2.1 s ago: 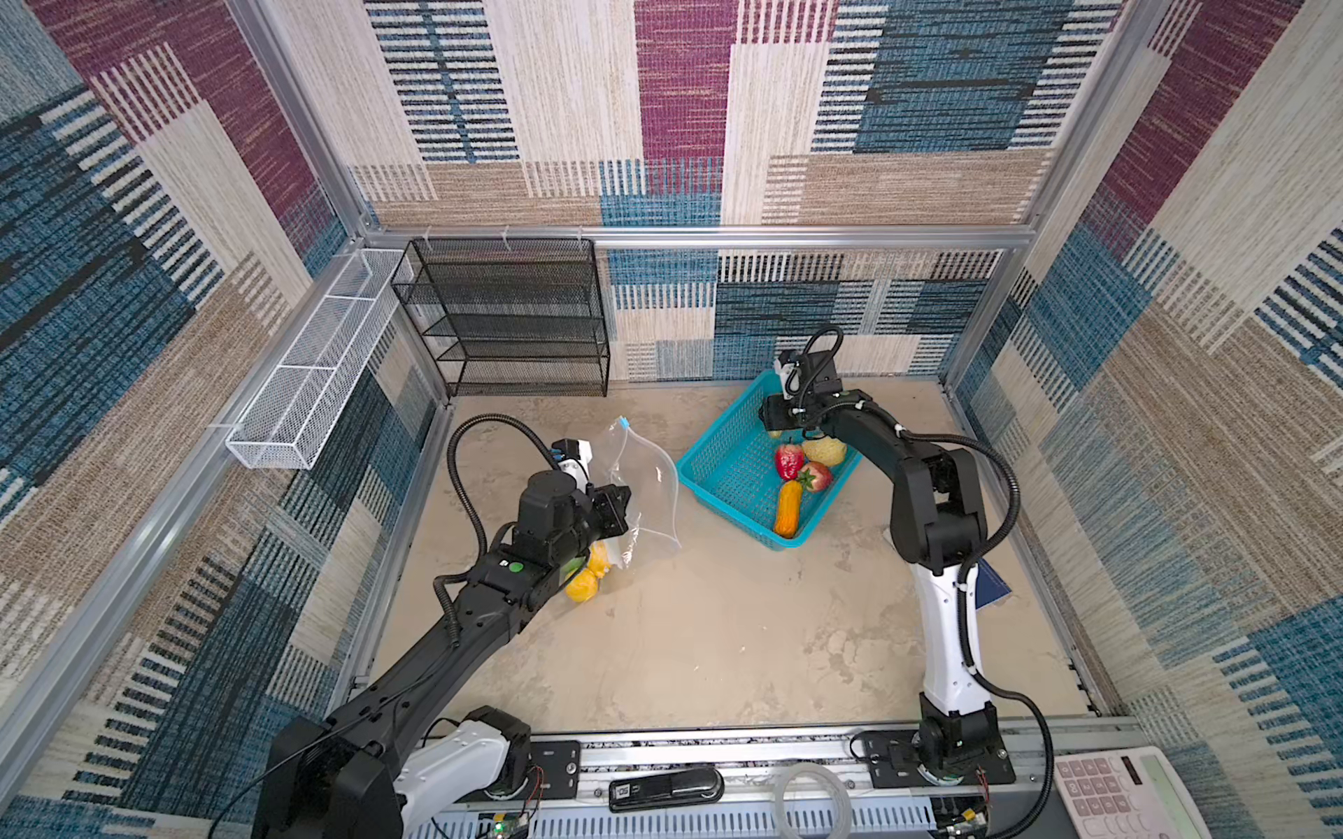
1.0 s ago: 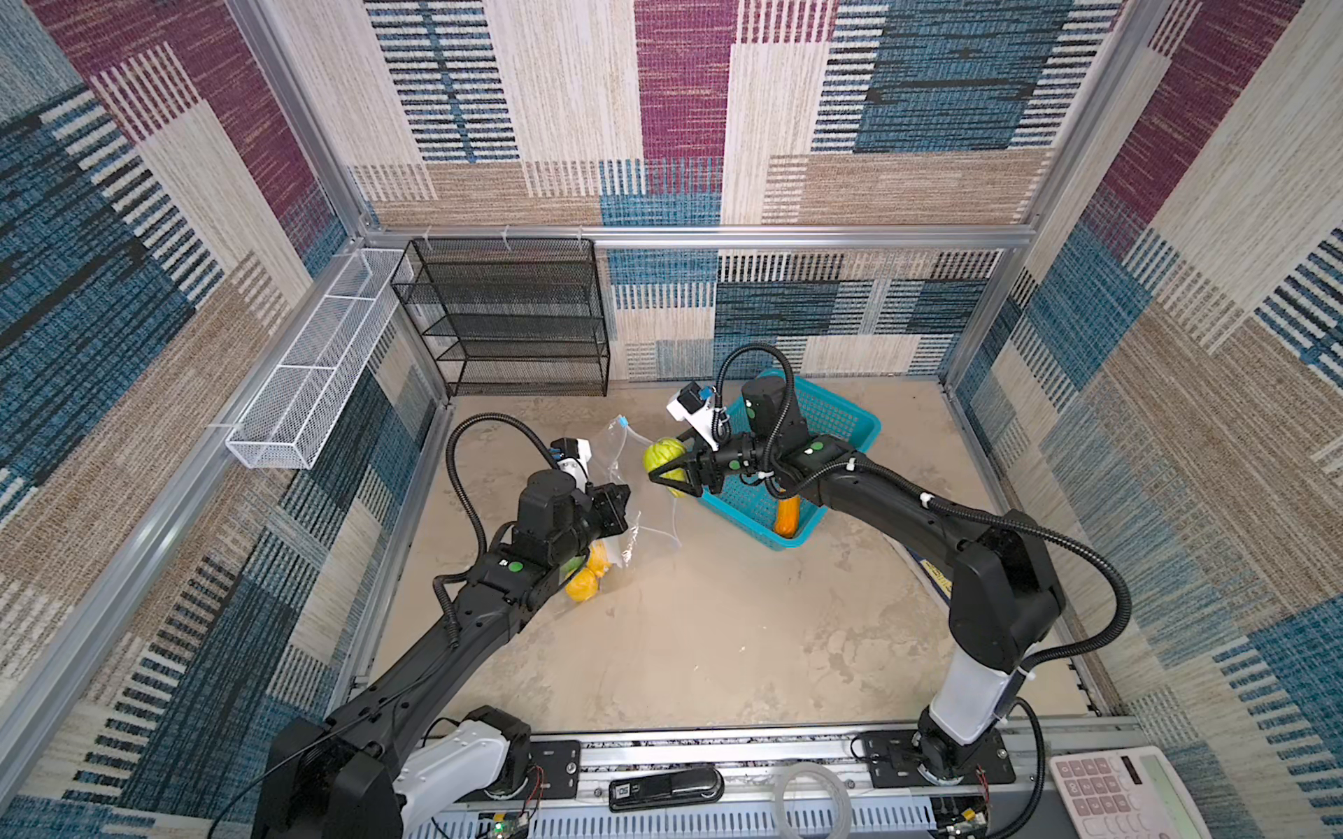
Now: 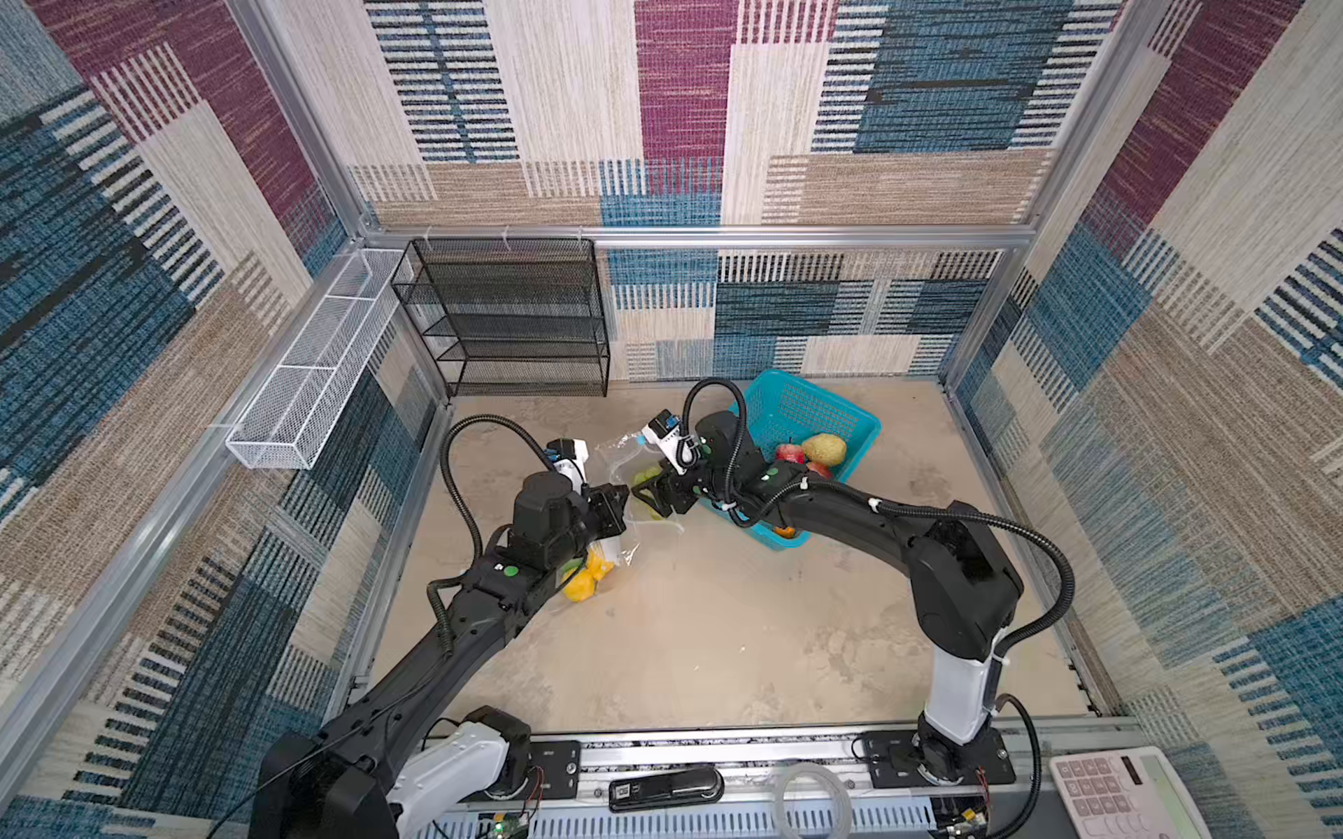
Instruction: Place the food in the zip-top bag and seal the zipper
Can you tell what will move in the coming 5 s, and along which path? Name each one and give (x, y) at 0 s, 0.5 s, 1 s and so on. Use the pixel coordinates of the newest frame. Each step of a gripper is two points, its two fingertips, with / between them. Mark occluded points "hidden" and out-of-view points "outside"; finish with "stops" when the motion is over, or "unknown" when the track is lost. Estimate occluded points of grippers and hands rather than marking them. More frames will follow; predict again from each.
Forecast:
light green fruit: (646, 489) (619, 539) stops
red and yellow peach: (789, 461) hidden (789, 461) (789, 461) (789, 462) (789, 464) (784, 452) (747, 428) (677, 463) (655, 486) (639, 499)
robot's right gripper: (635, 490)/(661, 465) (643, 452)/(676, 425) (747, 413)/(787, 405) (771, 446)/(810, 443) (767, 456)/(805, 454) (768, 459)/(802, 457) (771, 443)/(797, 441) (731, 426)/(753, 420) (658, 467)/(671, 448) (637, 497)/(649, 478) (622, 497)/(641, 479)

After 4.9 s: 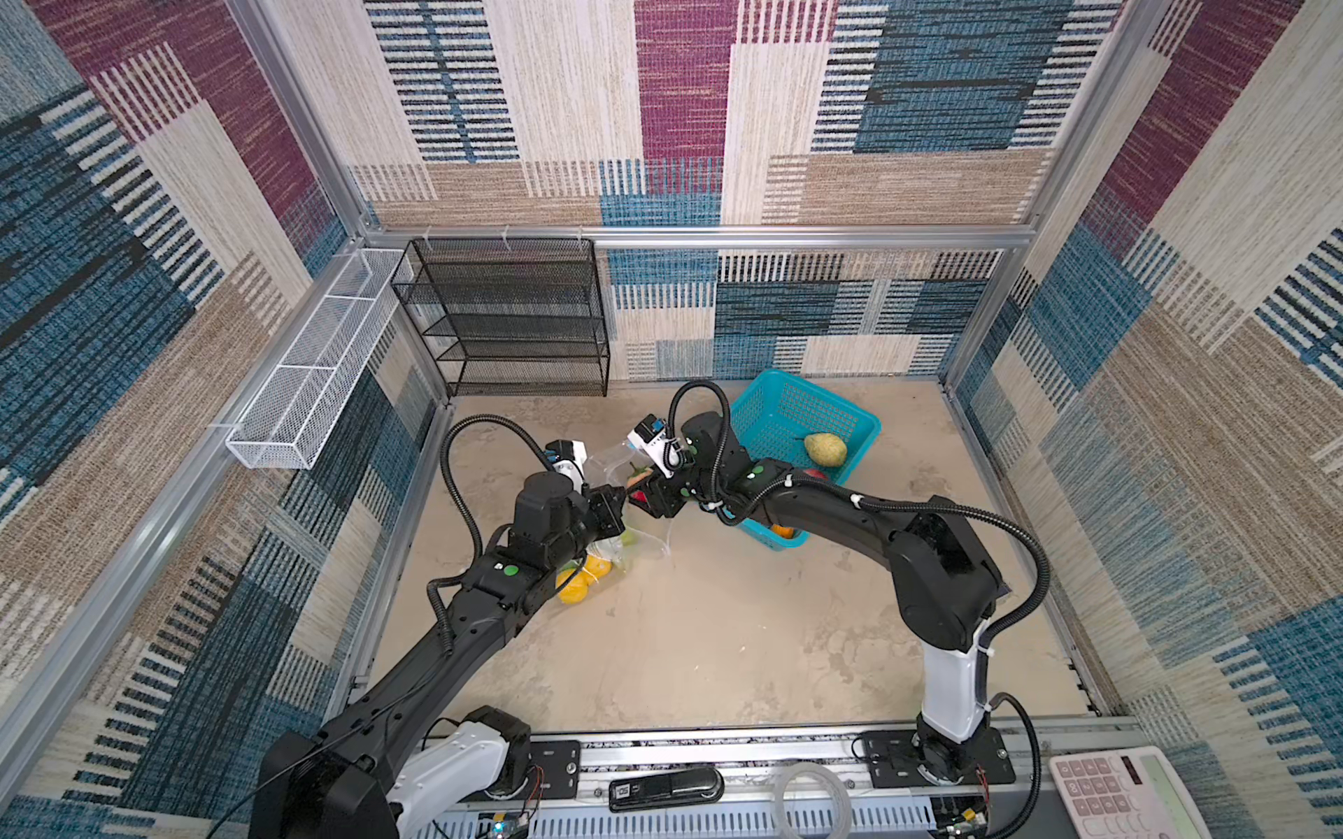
red and yellow peach: (640, 493) (636, 522) (638, 531) stops
pale yellow potato: (825, 449) (825, 449) (825, 449) (825, 449) (826, 450) (817, 456) (802, 466) (804, 468) (804, 470) (805, 470) hidden
robot's right gripper: (624, 496)/(641, 479) (618, 497)/(645, 475) (647, 446)/(681, 423) (765, 416)/(807, 401) (801, 424)/(841, 414) (787, 452)/(822, 448) (776, 447)/(813, 441) (781, 464)/(821, 451) (781, 459)/(819, 446) (783, 472)/(821, 460) (791, 471)/(815, 463)

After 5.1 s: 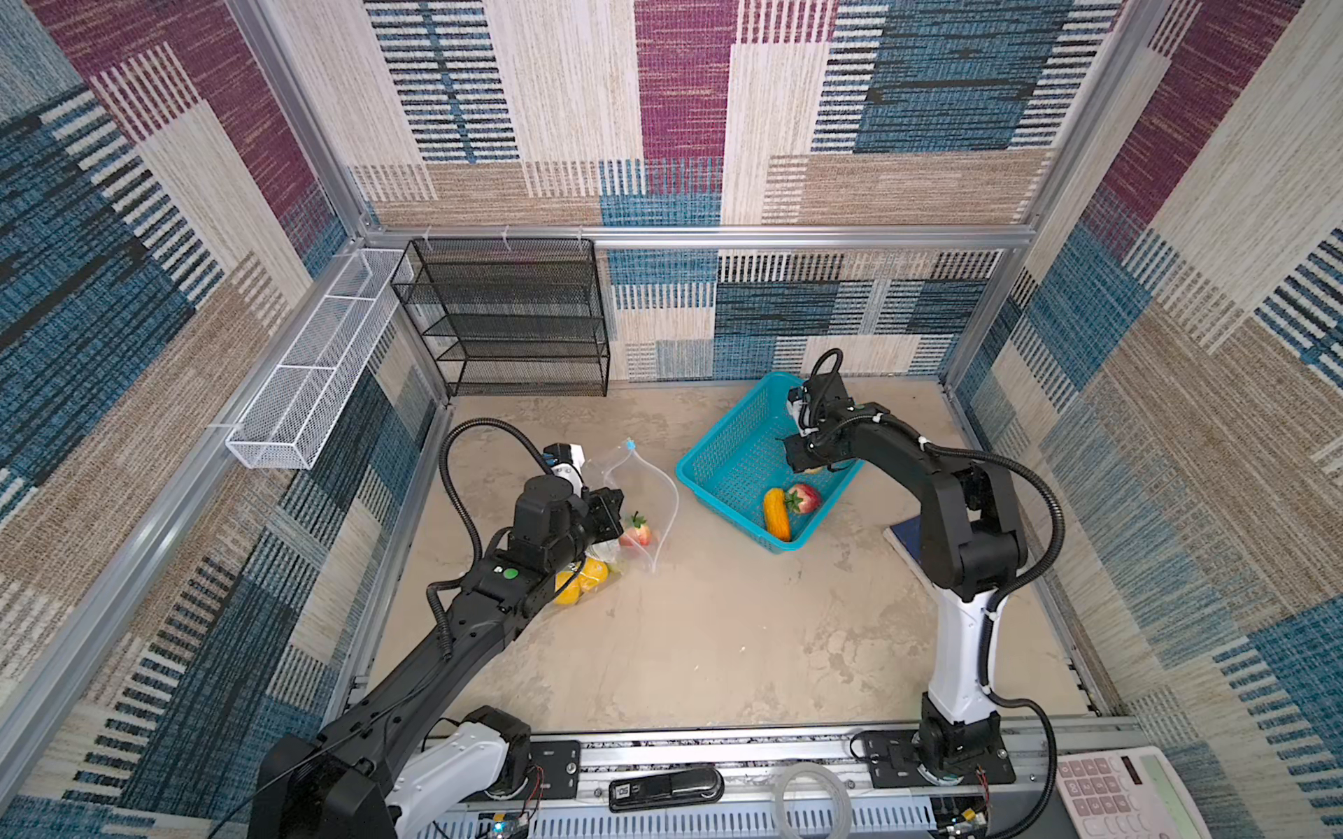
clear zip-top bag: (617, 522) (617, 522) (617, 522) (617, 521) (614, 520) (613, 520) (614, 519) (617, 478) (614, 466) (615, 491) (621, 516)
light green fruit: hidden hidden hidden hidden hidden hidden hidden hidden (632, 516) (629, 532) (625, 558)
red and yellow peach: (640, 533) (640, 533) (640, 533) (637, 534) (630, 537) (625, 542) (624, 543) (637, 517) (623, 521) (605, 548) (598, 571)
pale yellow potato: hidden hidden (665, 487) (647, 488) (641, 501) (637, 514) (637, 514) (632, 481) hidden hidden hidden
round orange: (567, 589) (567, 589) (567, 589) (567, 589) (565, 589) (563, 589) (564, 588) (607, 545) (627, 540) (609, 575) (590, 606)
yellow-orange citrus fruit: (592, 571) (592, 571) (592, 571) (592, 571) (591, 572) (588, 574) (590, 572) (628, 529) (644, 518) (629, 550) (615, 585)
robot's left gripper: (620, 494)/(621, 494) (620, 495)/(621, 495) (621, 496)/(622, 496) (626, 495)/(627, 494) (628, 494)/(629, 494) (618, 491)/(619, 491) (614, 491)/(615, 490) (605, 461)/(606, 461) (576, 450)/(577, 450) (582, 456)/(583, 456) (621, 468)/(622, 468)
robot's right gripper: (789, 461)/(814, 454) (731, 438)/(751, 428) (665, 489)/(677, 477) (637, 498)/(653, 488) (615, 500)/(639, 489) (620, 478)/(651, 459) (655, 486)/(665, 481) (648, 429)/(649, 428) (640, 394)/(641, 393) (634, 455)/(634, 454) (655, 456)/(671, 444)

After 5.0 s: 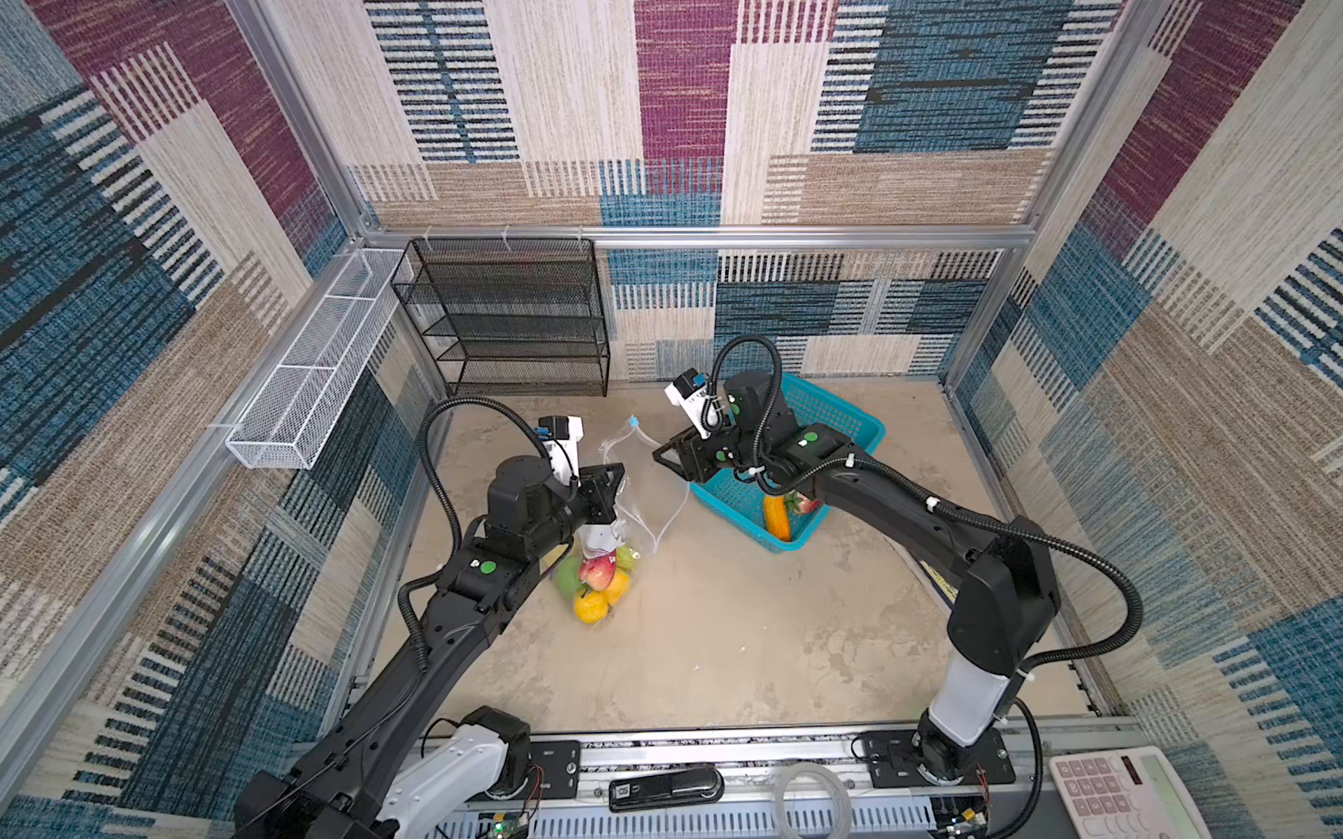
long orange fruit: (776, 514) (776, 514) (776, 514) (778, 516) (777, 512) (762, 459) (712, 467) (663, 474) (661, 489) (625, 543) (625, 543)
robot's right gripper: (655, 456)/(672, 444) (732, 458)/(758, 452) (758, 504)/(786, 501) (759, 517)/(785, 514) (761, 510)/(777, 508) (747, 450)/(763, 448) (684, 442)/(695, 435) (647, 468)/(656, 459) (644, 485)/(656, 476) (636, 478)/(656, 463) (691, 435)/(717, 423)

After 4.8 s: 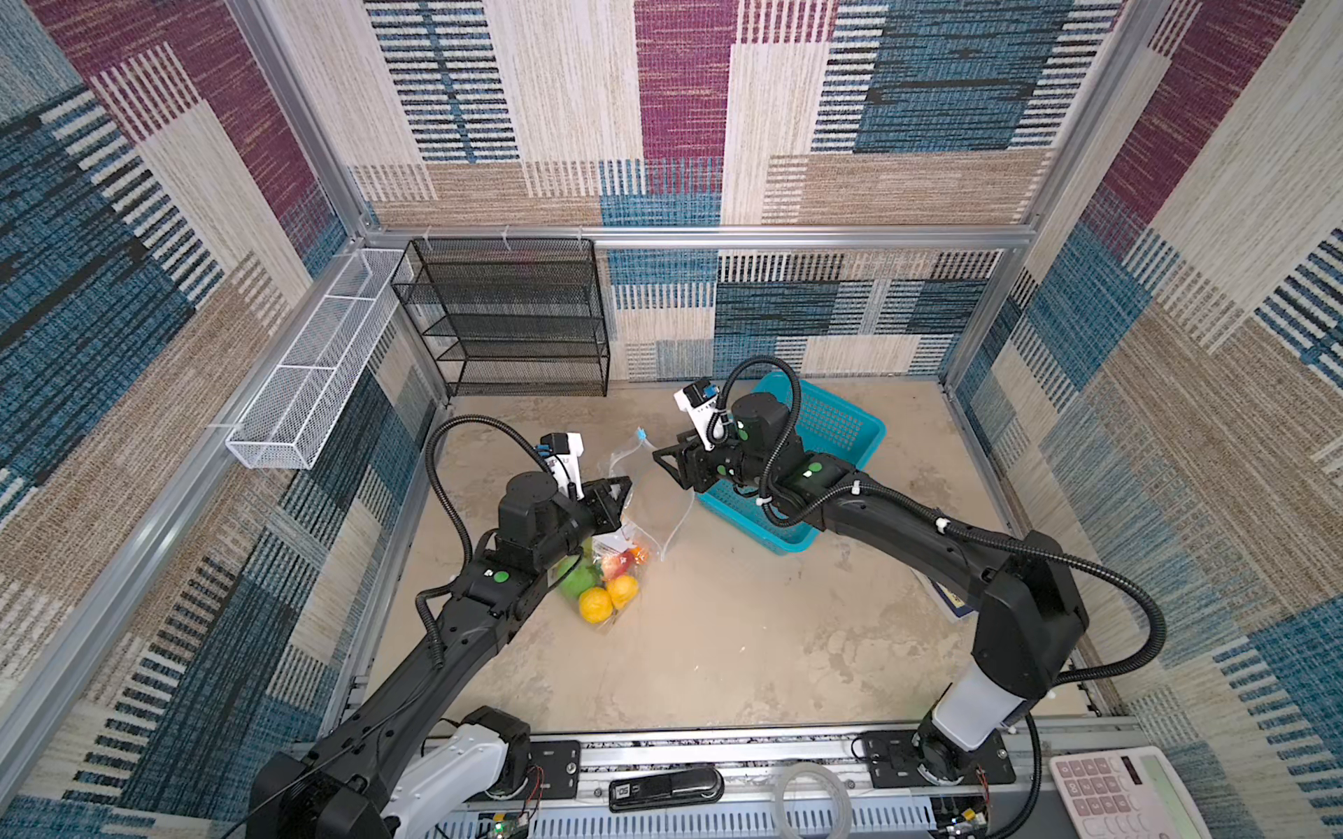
red strawberry with green top: hidden (808, 495) (808, 495) (807, 497) (799, 505) (799, 508) (796, 517) (805, 524) (817, 534) stops
robot's right gripper: (655, 454)/(678, 439) (751, 451)/(781, 446) (779, 469)/(817, 461) (778, 490)/(814, 481) (749, 477)/(784, 472) (773, 496)/(811, 488) (756, 499)/(790, 494) (775, 504)/(813, 497) (795, 528)/(833, 520) (773, 528)/(807, 524) (771, 513)/(808, 510)

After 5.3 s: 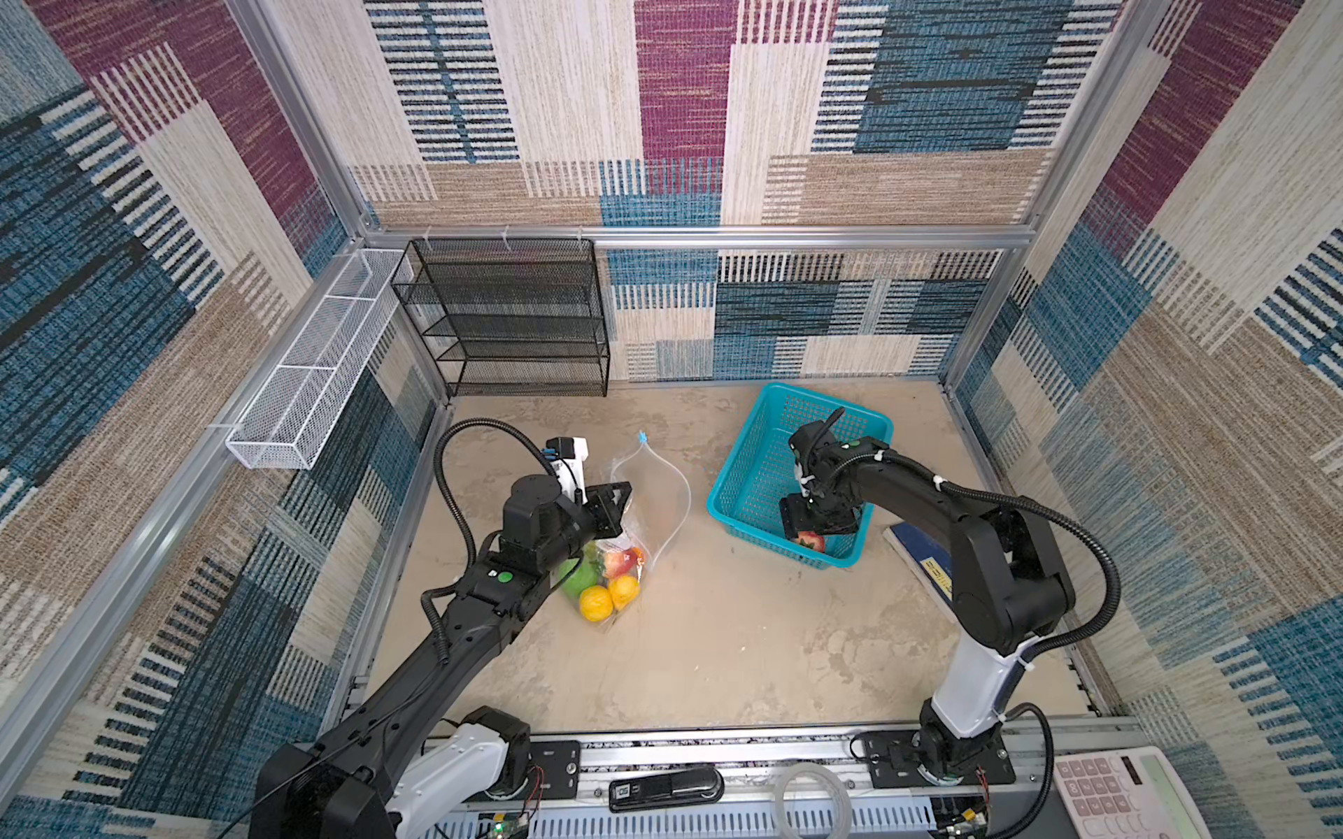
red strawberry with green top: (810, 539) (804, 545) (768, 529) (764, 529) (768, 530) (768, 526) (760, 484) (711, 461) (642, 480) (634, 500) (638, 516)
robot's right gripper: (787, 534)/(826, 532) (777, 543)/(815, 545) (758, 527)/(794, 529) (752, 539)/(789, 538) (750, 537)/(785, 534) (755, 532)/(780, 529) (765, 492)/(789, 491) (690, 466)/(712, 458) (632, 499)/(653, 487) (620, 501)/(645, 487) (623, 464)/(655, 443)

